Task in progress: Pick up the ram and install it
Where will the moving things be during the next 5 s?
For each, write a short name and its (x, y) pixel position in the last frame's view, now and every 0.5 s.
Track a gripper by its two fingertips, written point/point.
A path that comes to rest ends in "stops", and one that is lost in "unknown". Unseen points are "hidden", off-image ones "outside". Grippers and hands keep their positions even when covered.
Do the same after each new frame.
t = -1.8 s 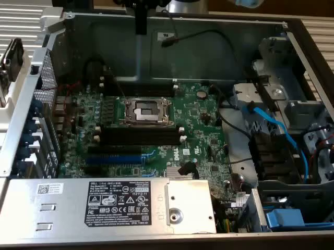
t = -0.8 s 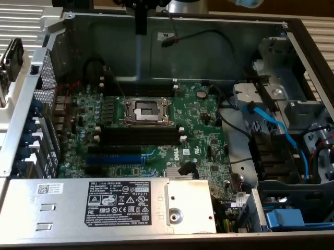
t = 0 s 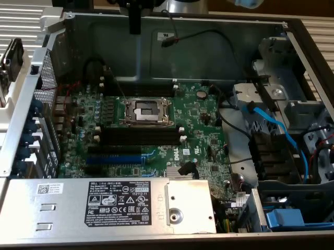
gripper: (135, 30)/(134, 30) (117, 29)/(117, 29) (100, 29)/(100, 29) (83, 28)/(83, 28) (62, 27)/(61, 27) (43, 25)/(43, 25) (14, 23)/(14, 23) outside outside outside outside

